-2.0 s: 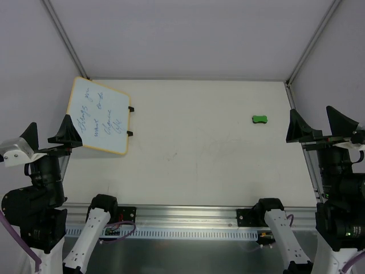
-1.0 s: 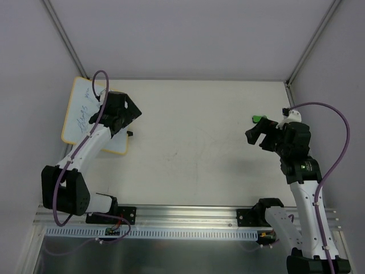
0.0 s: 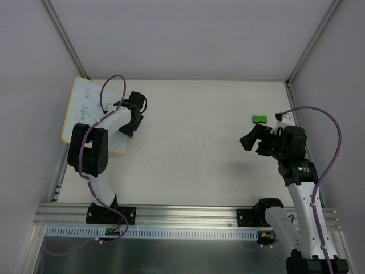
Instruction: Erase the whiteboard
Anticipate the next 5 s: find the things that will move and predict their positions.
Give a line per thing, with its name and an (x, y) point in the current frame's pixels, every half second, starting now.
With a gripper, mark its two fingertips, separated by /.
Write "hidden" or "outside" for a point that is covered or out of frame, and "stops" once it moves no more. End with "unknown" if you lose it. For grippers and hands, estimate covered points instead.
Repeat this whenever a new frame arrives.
yellow-framed whiteboard: (99, 116) (99, 116) (99, 116) (98, 116) (100, 115) (112, 106) (120, 103) stops
wire easel stand with black feet: (113, 119) (113, 119) (113, 119) (113, 119) (114, 118) (126, 112) (134, 109) stops
robot's left gripper: (130, 134)/(136, 124) (130, 139)/(134, 129) (130, 139)/(133, 132) (131, 137)/(132, 135) (132, 138)/(133, 136) (136, 134)/(137, 132) (145, 133)/(148, 131) (141, 125)/(158, 117) (95, 105)/(114, 95) (76, 121)/(89, 109) (80, 120)/(90, 110)
robot's right gripper: (241, 139)/(259, 143) (241, 140)/(259, 143) (240, 142)/(257, 144) (238, 143)/(256, 145) (237, 144)/(255, 145) (237, 144)/(255, 144) (237, 144)/(255, 144) (237, 144)/(255, 144) (234, 146)/(250, 145) (230, 148)/(245, 146) (229, 150)/(243, 146)

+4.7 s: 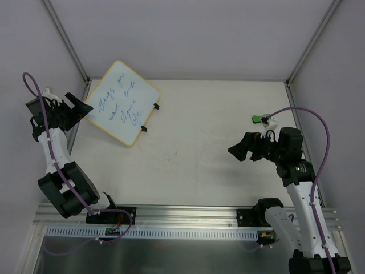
yellow-framed whiteboard: (121, 103) (121, 103) (121, 103) (121, 102) (117, 94) (118, 82) (149, 103) (177, 122) (179, 129) (180, 132) (180, 134)
robot's left gripper: (78, 118)/(90, 107) (83, 118)/(92, 110) (88, 116)/(93, 112) (93, 110)/(94, 109) (91, 104)/(91, 104) (88, 89)/(88, 89) (139, 108)/(139, 107) (147, 123)/(147, 122) (148, 129)/(149, 129) (149, 134)/(149, 134) (149, 136)/(150, 136)
robot's right gripper: (229, 149)/(244, 146) (229, 150)/(243, 146) (228, 150)/(243, 146) (228, 151)/(242, 146) (227, 151)/(241, 147) (231, 144)/(246, 142) (251, 119)/(269, 127) (258, 111)/(271, 123) (257, 115)/(265, 126) (259, 116)/(264, 126) (259, 113)/(266, 125)

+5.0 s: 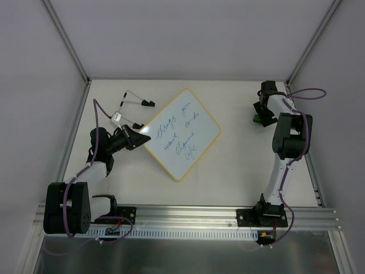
green eraser: (261, 119) (261, 119) (261, 119) (254, 123) (247, 128) (242, 130) (243, 131) (243, 131) (243, 131) (243, 131) (240, 130)
robot's right gripper: (259, 113)/(266, 125) (261, 113)/(267, 126) (261, 115)/(267, 124) (257, 115)/(262, 122) (242, 125)/(250, 129) (240, 122)/(251, 130) (240, 127)/(248, 134) (241, 128)/(247, 135) (241, 128)/(247, 135) (242, 128)/(247, 133) (242, 129)/(245, 131)

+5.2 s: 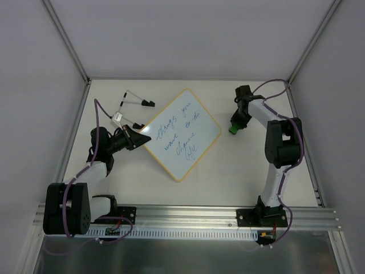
green eraser: (235, 128) (185, 118) (168, 128) (164, 127) (185, 109) (191, 110) (196, 111) (192, 113) (185, 112) (194, 108) (191, 107)
robot's left gripper: (150, 137)/(150, 137) (149, 137)/(150, 137) (153, 139)/(153, 139) (154, 141)/(155, 141) (155, 142)/(156, 142) stops
robot's right gripper: (235, 126)/(238, 128) (185, 118)/(188, 117) (170, 124)/(173, 122) (160, 134)/(162, 131) (187, 107)/(190, 105) (186, 103)/(189, 102) (188, 110)/(192, 110) (192, 115)/(195, 114) (178, 110)/(182, 109) (196, 108)/(200, 109) (176, 106)/(179, 105)

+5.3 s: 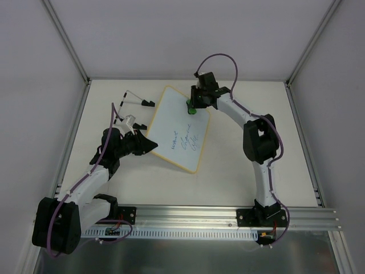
green eraser: (191, 107) (192, 108) (186, 108) (194, 108) (185, 124) (175, 141) (180, 143) (179, 141) (180, 132) (185, 122) (186, 126)
robot's right gripper: (191, 107)/(194, 106) (195, 108)/(199, 108) (184, 108)/(187, 108) (193, 107)/(196, 109) (180, 125)/(183, 126) (169, 145)/(172, 144) (193, 144)/(197, 144) (175, 141)/(179, 141) (191, 129)/(195, 130) (184, 122)/(187, 122) (181, 122)/(184, 123)

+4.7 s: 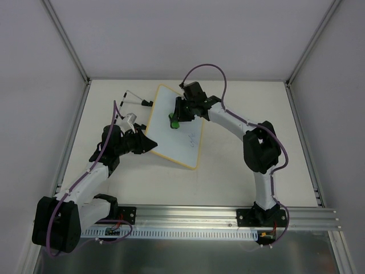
yellow-framed whiteboard: (175, 126) (175, 126) (174, 126) (174, 126) (175, 125) (177, 125) (177, 123) (175, 121) (171, 119) (175, 122) (176, 123)
green eraser: (174, 120) (192, 129) (186, 137) (194, 142) (216, 138) (225, 133) (205, 135) (194, 139) (182, 147) (204, 134) (201, 144)
robot's left gripper: (154, 143)/(157, 143) (154, 144)/(156, 144) (154, 143)/(156, 143) (153, 143)/(156, 143) (154, 142)/(156, 142) (153, 133)/(155, 133) (153, 133)/(154, 133) (151, 131)/(153, 131) (150, 127)/(151, 127) (151, 131)/(153, 131) (151, 131)/(153, 131)
robot's right gripper: (173, 121)/(177, 121) (192, 128)/(196, 128) (187, 137)/(190, 137) (193, 141)/(197, 142) (203, 144)/(206, 145) (240, 125)/(244, 126) (200, 133)/(203, 134) (193, 138)/(196, 139) (180, 148)/(183, 148) (204, 128)/(207, 129) (201, 144)/(204, 145)

